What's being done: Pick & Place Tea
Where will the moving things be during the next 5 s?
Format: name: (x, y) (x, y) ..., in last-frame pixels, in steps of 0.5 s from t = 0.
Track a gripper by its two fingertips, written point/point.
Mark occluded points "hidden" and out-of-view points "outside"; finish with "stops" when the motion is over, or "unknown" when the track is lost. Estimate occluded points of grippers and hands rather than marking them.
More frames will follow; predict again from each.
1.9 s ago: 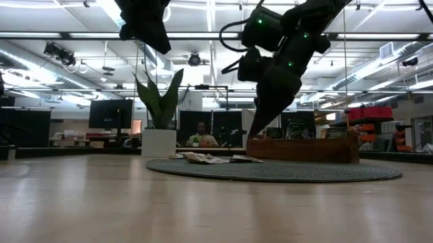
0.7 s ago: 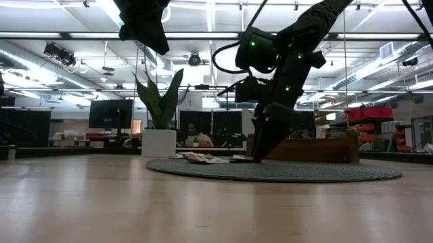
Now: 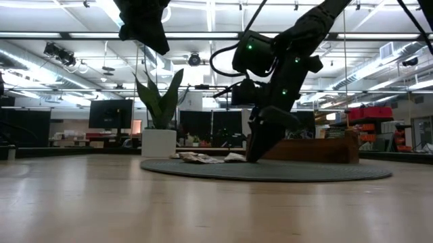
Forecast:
orange tea packet: (240, 158) (239, 157) (247, 125) (223, 28) (219, 8) hidden hidden hidden hidden hidden hidden
robot's left gripper: (166, 54)/(168, 51) (166, 54)/(168, 51) (167, 52)/(169, 50) (198, 9)/(197, 6) outside outside outside outside outside outside outside
robot's right gripper: (255, 170)/(253, 167) (254, 168)/(254, 168) (255, 120)/(255, 120) (236, 14)/(236, 14) outside outside outside outside outside outside outside

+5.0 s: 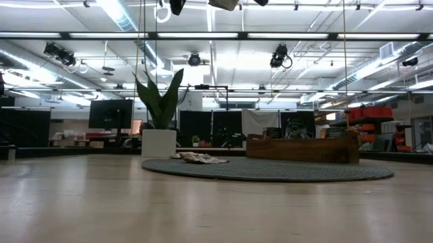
orange tea packet: hidden hidden (251, 62) (256, 82) (264, 114) (268, 128) (271, 129) (273, 130) (273, 134) (273, 138) (273, 139)
robot's left gripper: outside outside (204, 1)/(204, 0) (203, 1)/(203, 0) outside (204, 1)/(204, 0) (204, 2)/(204, 1) (204, 2)/(204, 1) (204, 2)/(204, 1) (202, 8)/(203, 7) (200, 28)/(200, 27)
robot's right gripper: outside outside (241, 27)/(241, 27) (256, 92)/(256, 92) (265, 117)/(265, 117) (268, 125)/(268, 125) (268, 124)/(268, 124) (272, 126)/(272, 127) (271, 126)/(275, 128) (261, 93)/(266, 97) (269, 74)/(274, 83)

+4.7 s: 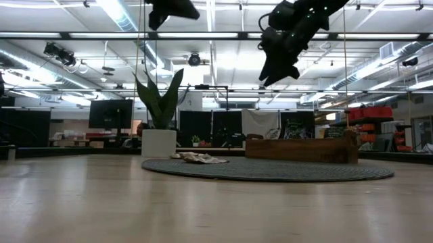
pale patterned tea packet: (205, 159) (205, 159) (205, 159) (205, 159) (205, 159) (205, 159) (205, 159) (208, 135) (217, 81) (228, 45) (233, 35)
robot's left gripper: (199, 17)/(199, 16) (199, 36)/(199, 35) (193, 56)/(194, 55) (190, 100)/(198, 93) (184, 138)/(199, 135) (188, 153)/(203, 152) (187, 159)/(198, 159) (193, 156)/(194, 156) (209, 79)/(209, 79) (218, 48)/(218, 48) (222, 41)/(222, 41)
robot's right gripper: (260, 80)/(264, 86) (272, 65)/(276, 75) (281, 72)/(285, 81) (267, 56)/(270, 68) (255, 43)/(257, 56) (254, 42)/(257, 55) (251, 41)/(254, 54) (250, 41)/(253, 54) (241, 32)/(246, 46) (235, 26)/(240, 42) (237, 21)/(241, 39)

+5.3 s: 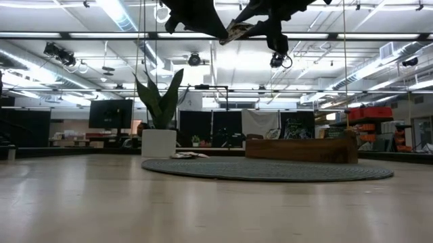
pale patterned tea packet: (235, 32) (237, 37) (250, 48) (263, 93) (267, 121) (266, 132) (265, 138) stops
robot's left gripper: (226, 36)/(226, 35) (223, 38)/(225, 37) (196, 49)/(202, 47) (195, 50)/(201, 48) (195, 50)/(201, 48) (194, 50)/(201, 48) (194, 50)/(201, 49) (175, 68)/(183, 66) (168, 100)/(182, 98) (171, 141)/(195, 140) (173, 156)/(197, 154)
robot's right gripper: (236, 22)/(240, 36) (238, 32)/(238, 33) (253, 45)/(253, 45) (265, 87)/(265, 87) (266, 118)/(266, 118) (264, 129)/(264, 129) (263, 128)/(268, 129) (254, 80)/(260, 84) (266, 25)/(270, 33) (271, 26)/(274, 34) (272, 25)/(275, 34)

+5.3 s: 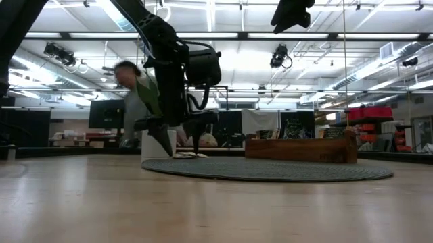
beige tea packet: (183, 157) (183, 156) (188, 124) (193, 93) (198, 49) (202, 21) (204, 6) (204, 2) (205, 1) hidden hidden
robot's left gripper: (173, 155)/(196, 153) (172, 162)/(192, 161) (182, 158)/(183, 158) (192, 121)/(193, 121) (203, 42)/(203, 42) (208, 5)/(208, 4) outside outside outside outside outside
robot's right gripper: (272, 25)/(275, 33) (272, 25)/(274, 34) (273, 26)/(275, 34) (272, 25)/(274, 33) (256, 5)/(257, 15) outside outside outside outside outside outside

